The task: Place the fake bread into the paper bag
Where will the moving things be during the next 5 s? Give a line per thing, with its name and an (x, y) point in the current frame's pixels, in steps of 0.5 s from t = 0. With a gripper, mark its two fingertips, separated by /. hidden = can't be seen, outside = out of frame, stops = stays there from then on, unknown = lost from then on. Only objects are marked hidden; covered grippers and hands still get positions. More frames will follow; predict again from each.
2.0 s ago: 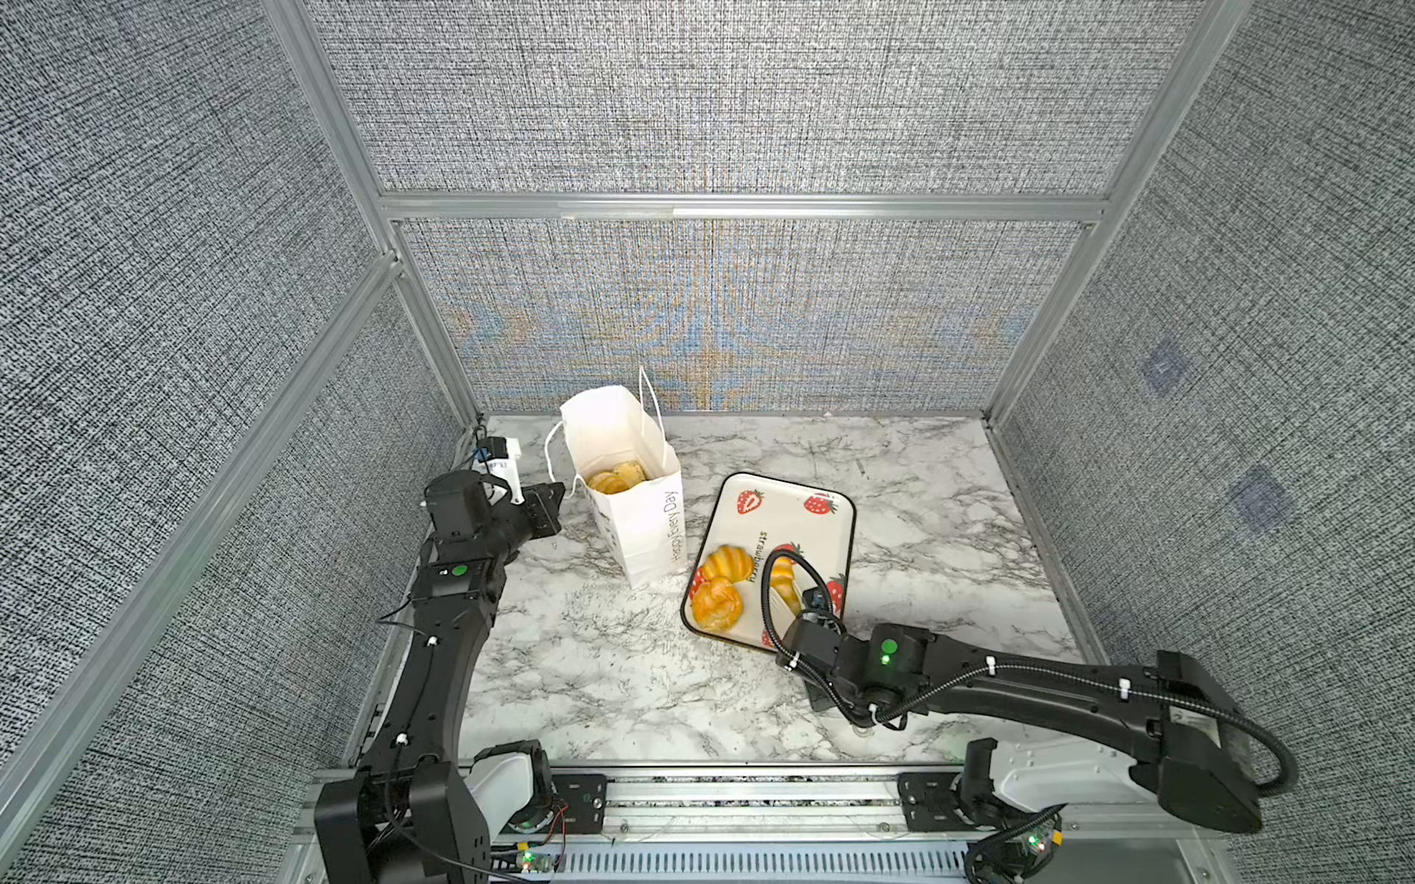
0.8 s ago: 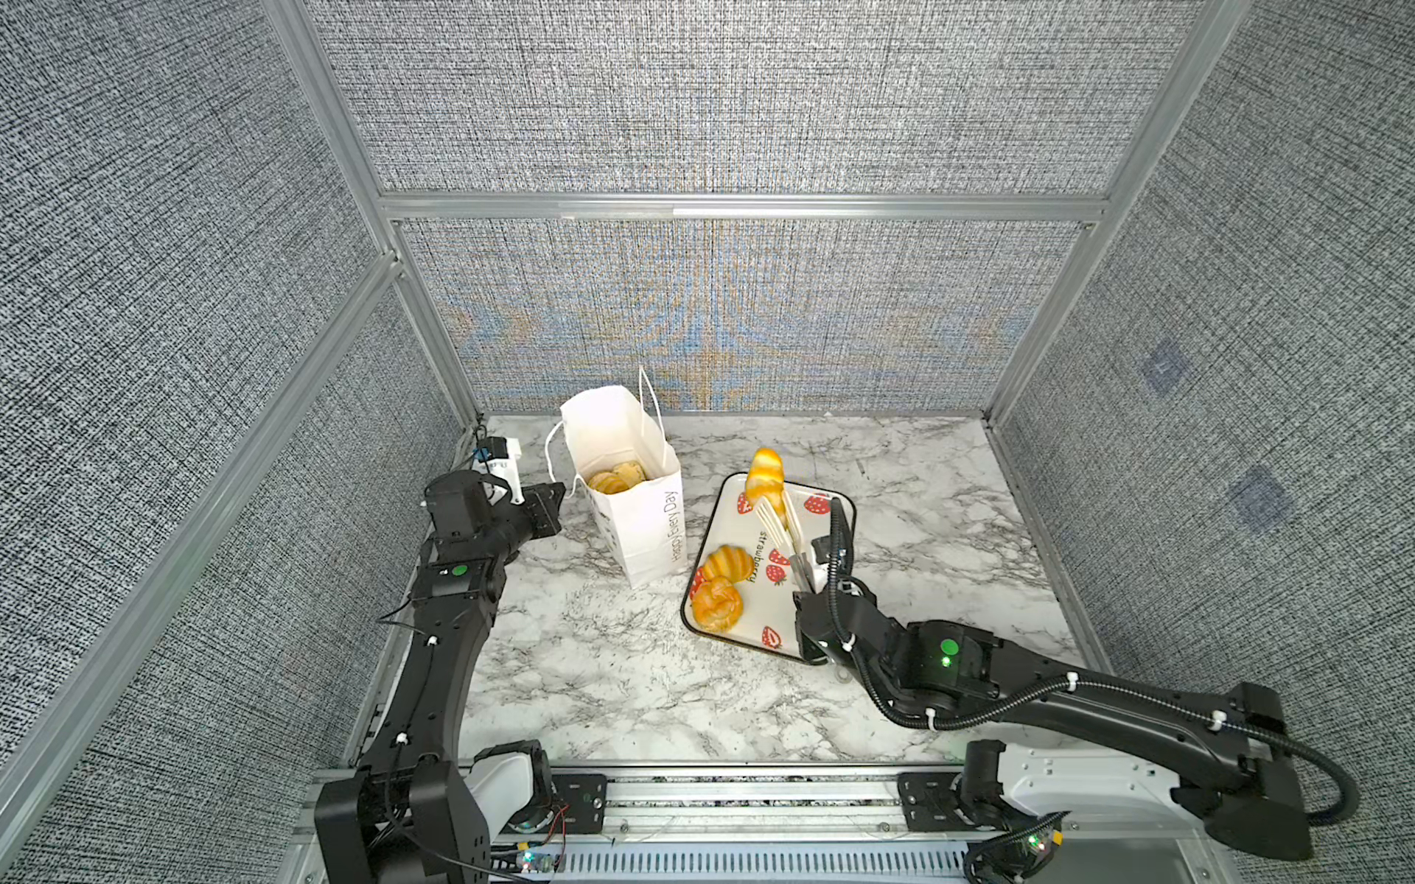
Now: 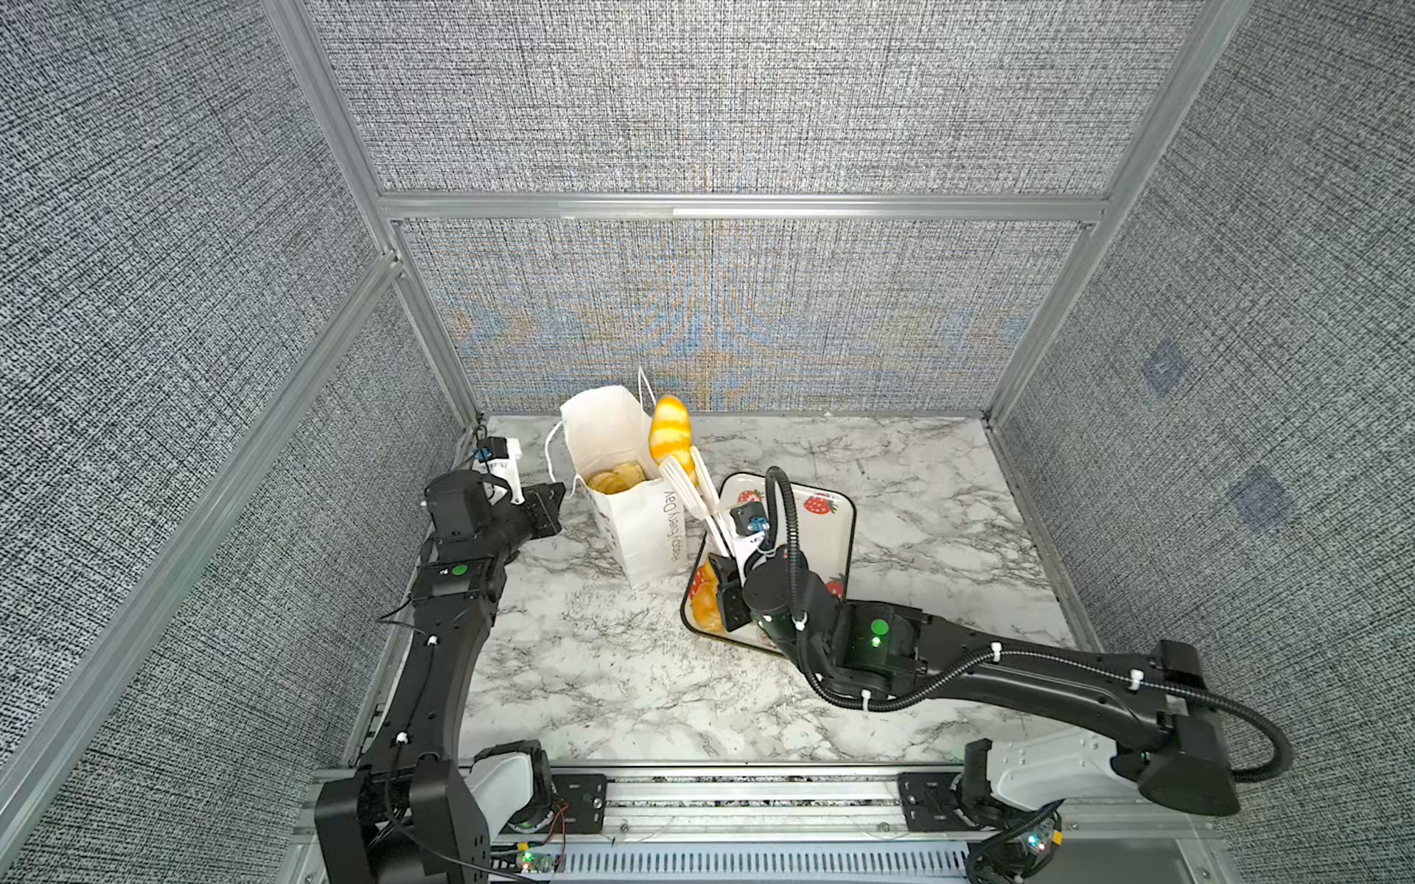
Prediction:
long striped bread: (672, 433) (617, 400) (615, 387) (619, 406) (620, 425) (623, 447) stops
right gripper: (665, 460)/(694, 449) (608, 427)/(639, 413) (608, 400)/(637, 391) (611, 412)/(641, 402) (607, 421)/(644, 410) (612, 416)/(659, 403) (624, 408)/(673, 396) (652, 391)/(699, 384) (690, 387)/(738, 382) (734, 400)/(783, 398) (743, 453)/(789, 449)

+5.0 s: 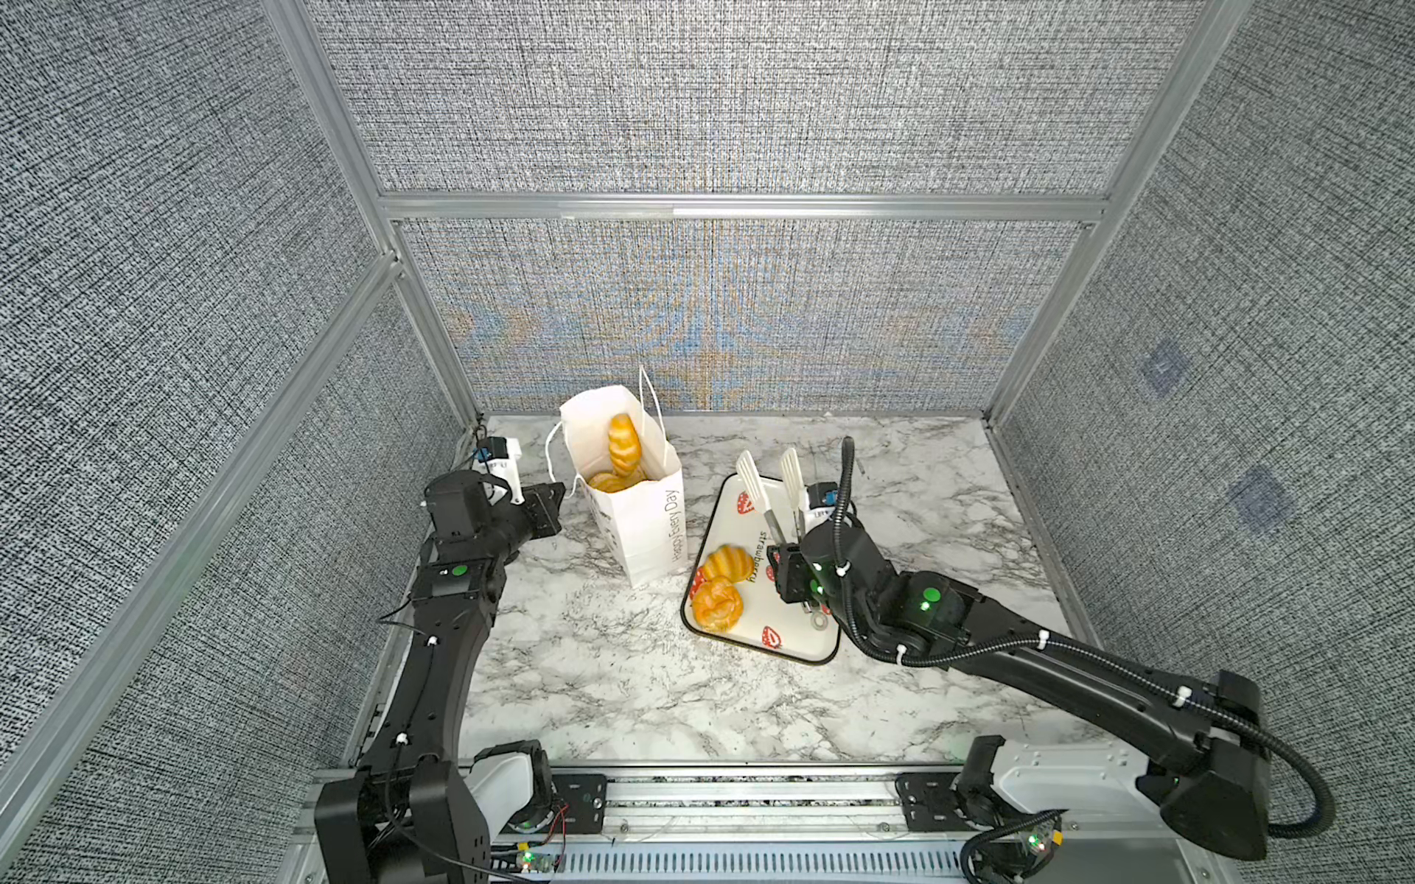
round knotted bun: (716, 606) (716, 606) (716, 606) (716, 606) (716, 606) (716, 606) (716, 603) (716, 601) (727, 590) (746, 555) (764, 502)
right gripper: (743, 453)/(789, 449) (738, 504)/(783, 497) (731, 547)/(774, 541) (716, 575)/(763, 564) (699, 588)/(752, 579) (692, 597)/(745, 588) (688, 601)/(736, 592) (688, 601)/(732, 590) (707, 588)/(741, 579) (732, 551)/(764, 540) (751, 501)/(785, 489)

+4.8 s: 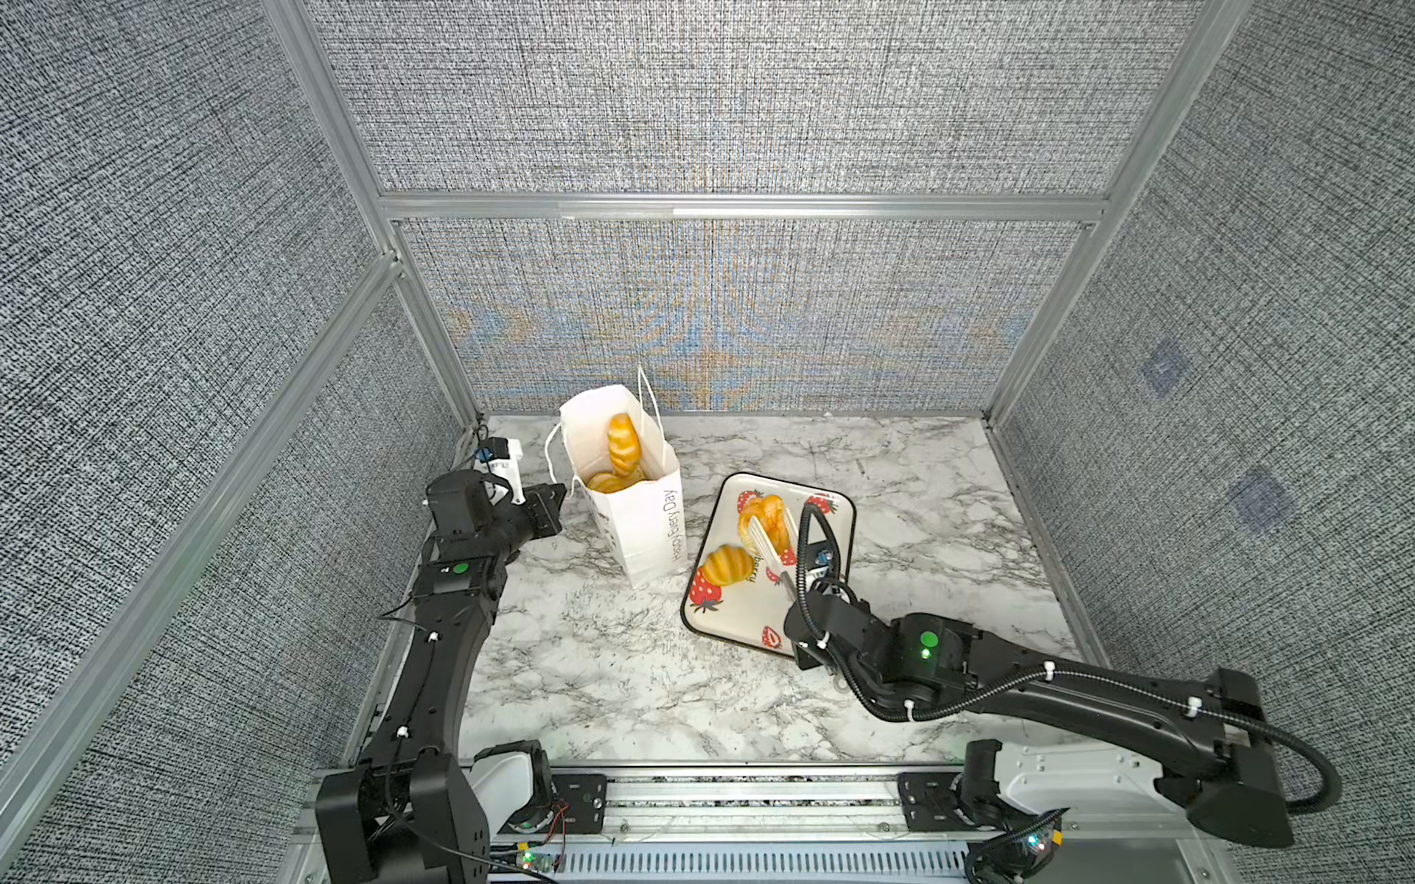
round knotted bun: (765, 522) (763, 473) (717, 447) (672, 428) (628, 411) (612, 415) (619, 445) (626, 475) stops
right gripper: (752, 519)/(785, 508) (750, 473)/(785, 460) (702, 451)/(741, 434) (657, 431)/(696, 414) (612, 412)/(650, 396) (589, 413)/(635, 394) (588, 424)/(646, 399) (609, 416)/(675, 387) (655, 387)/(725, 362) (707, 377)/(777, 361) (735, 408)/(801, 395)

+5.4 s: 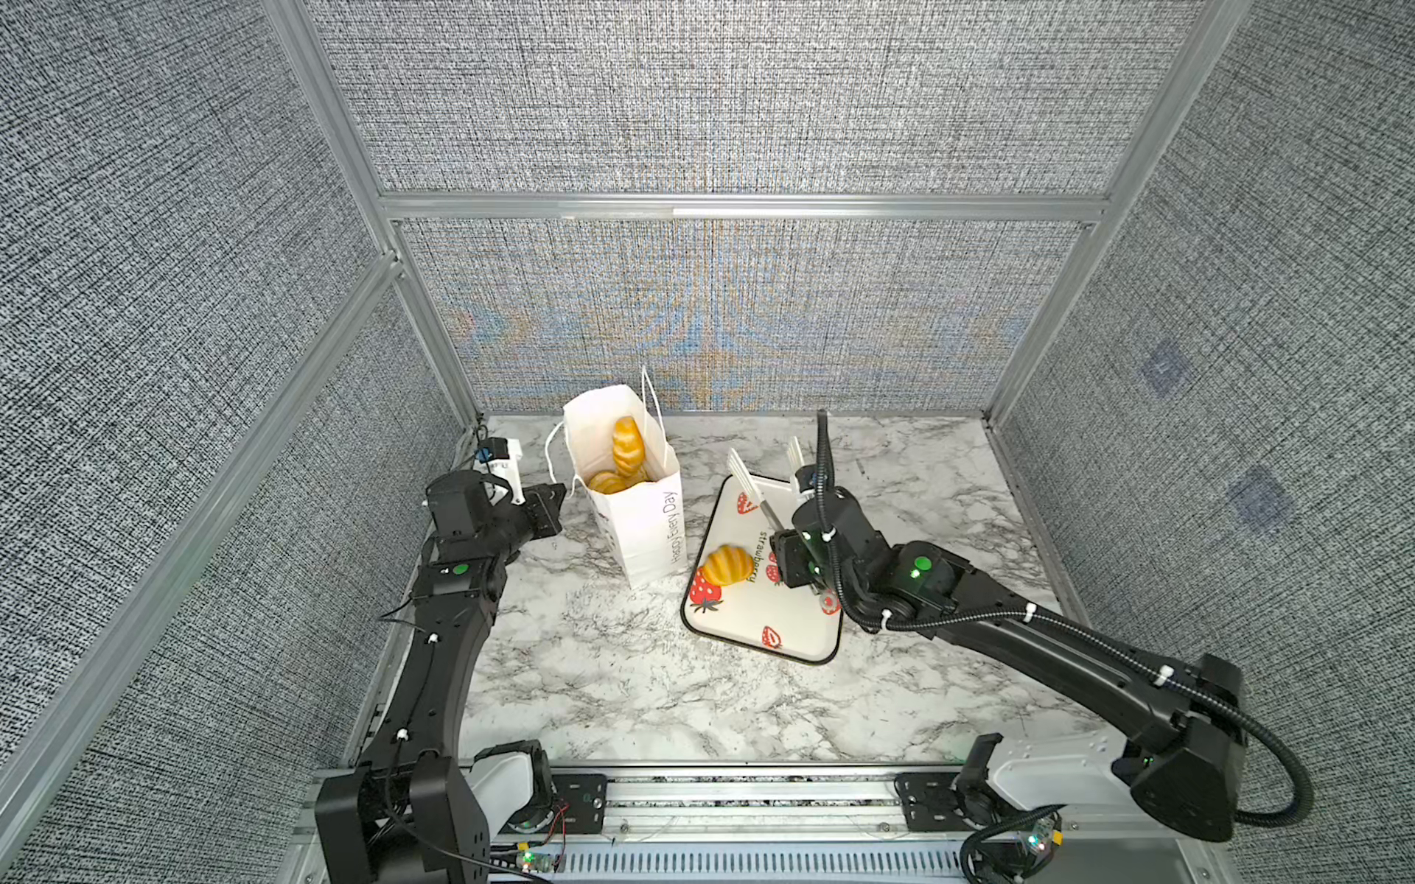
small croissant: (727, 566) (727, 566) (727, 566) (727, 566) (727, 566) (727, 565) (729, 561) (736, 550) (737, 506) (717, 464) (659, 441)
right gripper: (732, 451)/(794, 438) (716, 505)/(773, 484) (703, 539)/(759, 515) (700, 558)/(751, 530) (699, 568)/(743, 539) (701, 571)/(740, 544) (708, 564)/(745, 544) (720, 549)/(755, 533) (723, 507)/(758, 490) (704, 469)/(740, 449) (646, 449)/(684, 427)

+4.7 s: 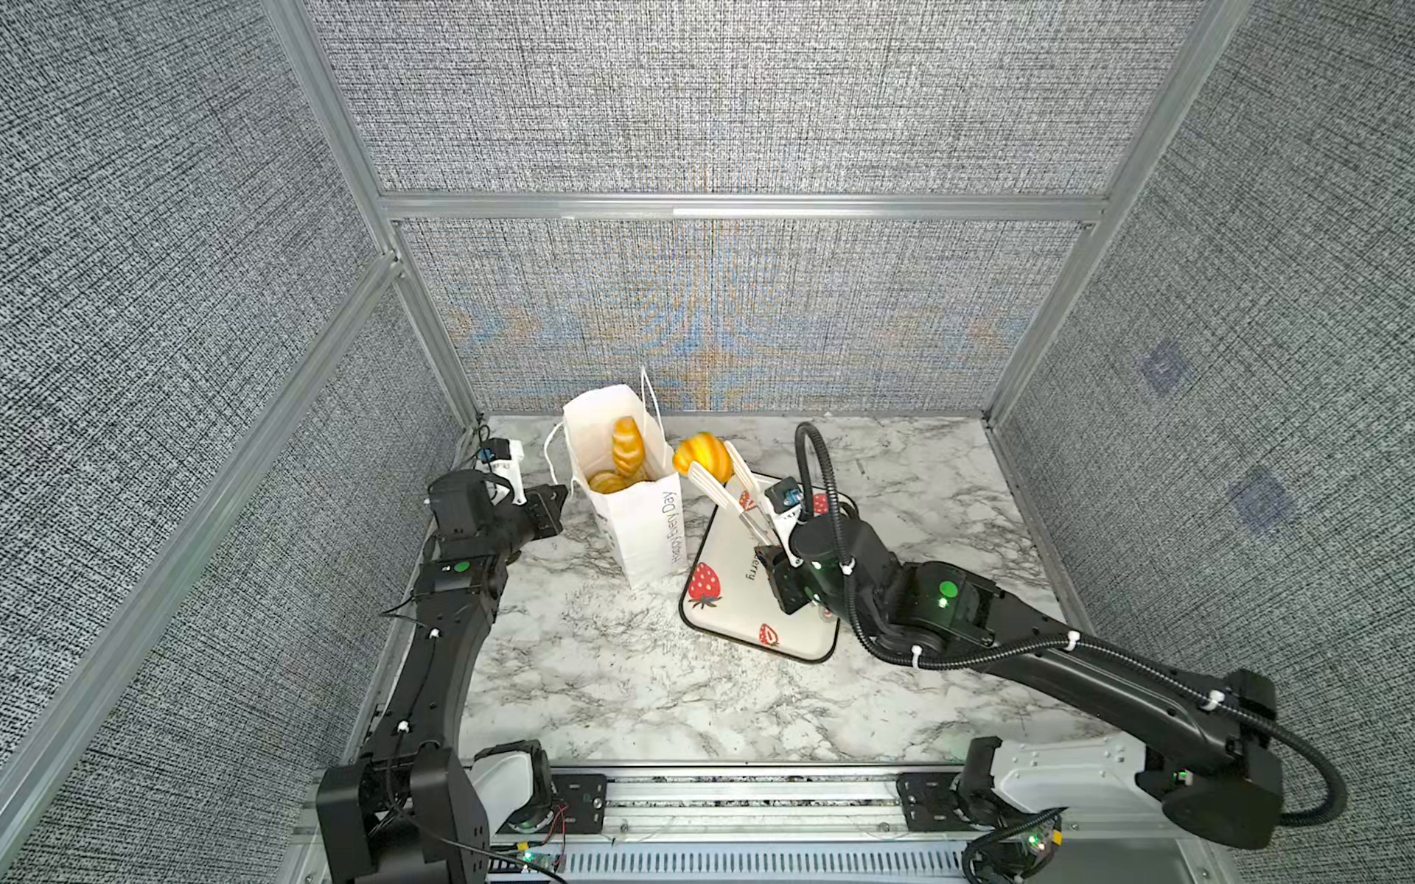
small croissant: (703, 457) (637, 433) (611, 415) (608, 413) (611, 423) (627, 453) (638, 472) stops
left gripper: (564, 484)/(568, 488) (564, 484)/(568, 488) (564, 484)/(568, 488) (564, 484)/(568, 488) (564, 484)/(568, 488) (564, 484)/(568, 488) (563, 481)/(568, 486) (563, 473)/(573, 477) (553, 480)/(585, 476) (542, 508)/(590, 499) (539, 529)/(581, 520)
right gripper: (690, 464)/(727, 442) (624, 441)/(663, 419) (598, 418)/(636, 399) (592, 413)/(632, 393) (581, 418)/(636, 393) (582, 415)/(642, 383) (612, 402)/(674, 371) (675, 394)/(739, 368) (758, 404)/(822, 385) (830, 426)/(891, 418) (872, 452)/(931, 446)

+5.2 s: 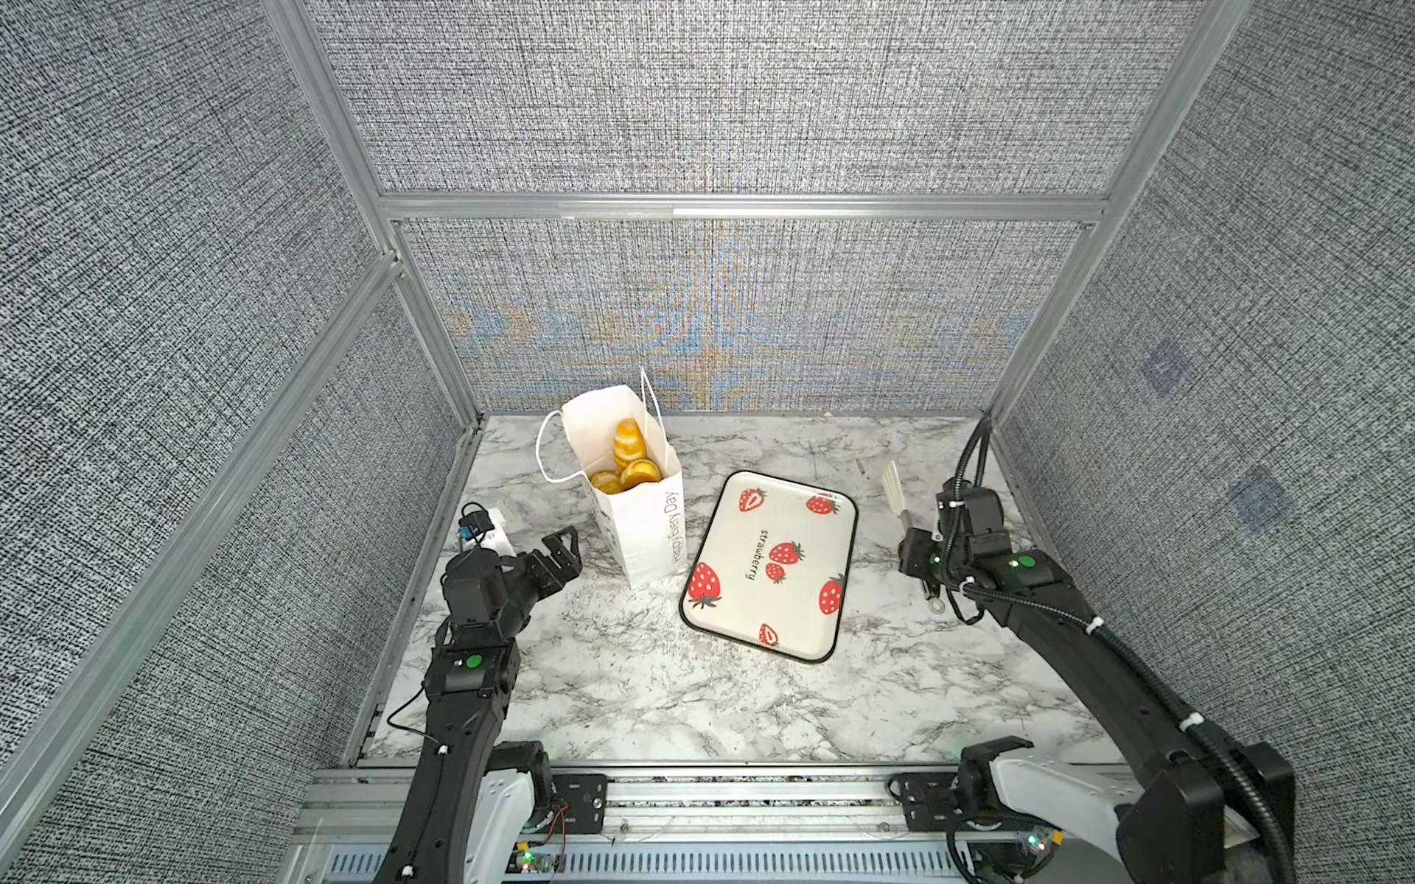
left gripper: (537, 537)/(575, 528) (535, 550)/(559, 544) (544, 559)/(568, 552) (549, 561)/(573, 557) (550, 560)/(574, 555) (546, 553)/(572, 547) (536, 545)/(562, 537) (517, 537)/(546, 522) (521, 527)/(560, 520) (527, 527)/(571, 526) (531, 535)/(575, 535)

